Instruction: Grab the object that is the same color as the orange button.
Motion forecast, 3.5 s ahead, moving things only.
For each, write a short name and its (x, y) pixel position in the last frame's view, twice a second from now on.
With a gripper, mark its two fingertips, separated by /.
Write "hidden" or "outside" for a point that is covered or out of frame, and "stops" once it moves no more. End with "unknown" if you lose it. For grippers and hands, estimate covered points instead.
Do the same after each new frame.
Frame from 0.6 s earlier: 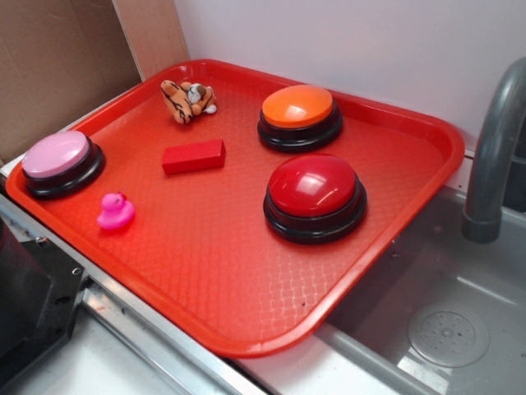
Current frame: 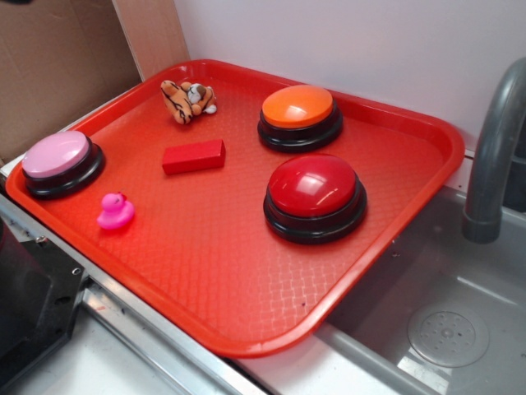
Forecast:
orange plush tiger: (187, 101) (187, 101) (187, 101) (187, 101) (187, 101) (188, 102) (189, 105) (177, 112)
robot's right gripper: outside outside (146, 18)/(170, 35) (152, 40)/(173, 57) (148, 55)/(170, 74) (160, 86)/(184, 108) (176, 112)/(196, 133) (141, 98)/(159, 109)

